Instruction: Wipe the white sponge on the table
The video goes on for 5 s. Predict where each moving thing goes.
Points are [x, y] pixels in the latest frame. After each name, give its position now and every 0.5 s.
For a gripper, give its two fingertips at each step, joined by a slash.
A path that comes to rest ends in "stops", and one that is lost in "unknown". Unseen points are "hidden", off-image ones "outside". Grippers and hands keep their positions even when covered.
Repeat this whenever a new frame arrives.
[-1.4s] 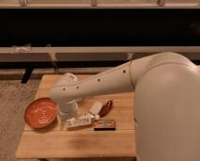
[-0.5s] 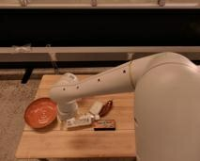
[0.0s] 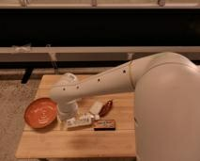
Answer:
robot's right gripper: [60, 130]/[78, 120] [60, 130]/[78, 120] [60, 130]/[78, 120] [60, 130]/[78, 120] [60, 130]/[78, 120] [61, 129]/[78, 119] [71, 116]/[88, 108] [85, 102]/[100, 96] [93, 99]/[107, 95] [91, 101]/[105, 97] [90, 103]/[104, 99]

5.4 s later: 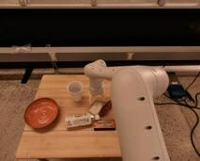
white sponge: [97, 108] [96, 109] [98, 110] [103, 107] [105, 103] [103, 98] [96, 96] [93, 99] [99, 103] [106, 102] [106, 98]
dark red oblong object: [106, 109] [106, 109] [107, 109] [110, 111] [110, 110] [111, 110] hidden hidden [111, 110] stops
robot's right gripper: [90, 104]/[104, 100] [92, 105]/[101, 103] [98, 104]/[99, 103] [104, 101]/[105, 100] [107, 96]/[108, 96] [105, 92]/[106, 92] [95, 89]/[96, 89] [90, 93]/[91, 93] [99, 97]/[100, 97] [108, 95]/[109, 95] [105, 92]/[110, 91]

